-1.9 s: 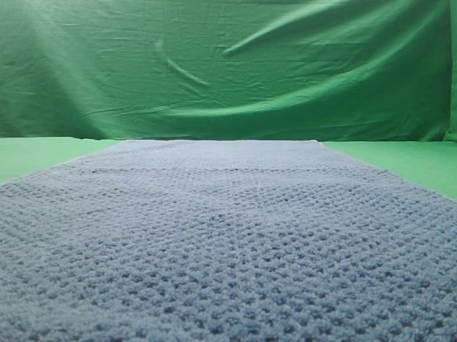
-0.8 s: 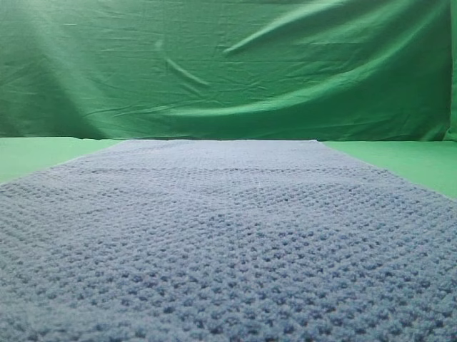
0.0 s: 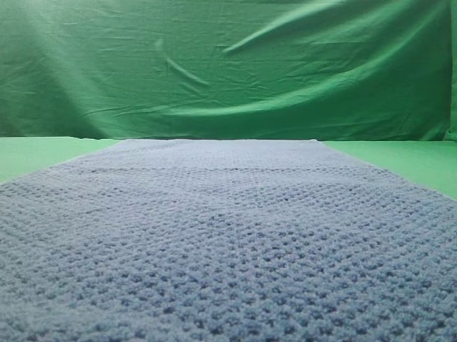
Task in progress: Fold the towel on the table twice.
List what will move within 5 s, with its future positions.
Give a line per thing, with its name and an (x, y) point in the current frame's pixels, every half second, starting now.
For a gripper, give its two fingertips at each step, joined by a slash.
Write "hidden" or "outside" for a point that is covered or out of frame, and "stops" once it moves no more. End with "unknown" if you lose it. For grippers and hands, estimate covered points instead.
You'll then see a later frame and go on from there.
blue knitted towel: (228, 244) (228, 244) (228, 244) (228, 244) (228, 244) (228, 244) (228, 244) (228, 244) (228, 244) (228, 243) (228, 222)
left gripper: outside outside outside outside outside outside (10, 152)/(84, 152) (12, 163)/(85, 164) (16, 170)/(87, 173) (51, 171)/(84, 173) (78, 130)/(90, 132)
right gripper: outside outside outside outside outside outside (331, 132)/(406, 133) (331, 150)/(405, 150) (333, 171)/(402, 170) (344, 173)/(376, 172) (345, 136)/(356, 134)

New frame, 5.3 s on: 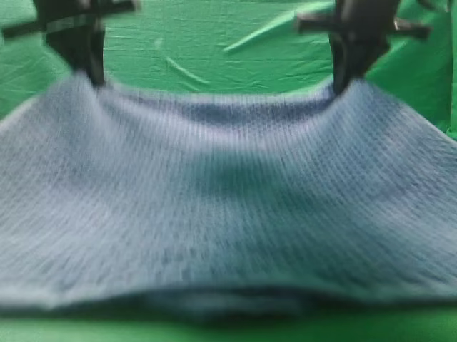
blue knitted towel: (228, 197) (231, 158) (233, 120) (235, 81) (232, 85) (229, 91) (228, 103) (228, 125) (228, 144) (228, 157) (228, 170)
left gripper: (87, 83)/(99, 85) outside outside outside outside outside outside outside (38, 73)/(60, 69) (46, 79)/(88, 71) (54, 84)/(116, 72)
right gripper: (338, 93)/(349, 91) outside outside outside outside outside outside outside (386, 64)/(407, 67) (357, 56)/(397, 60) (328, 48)/(387, 54)

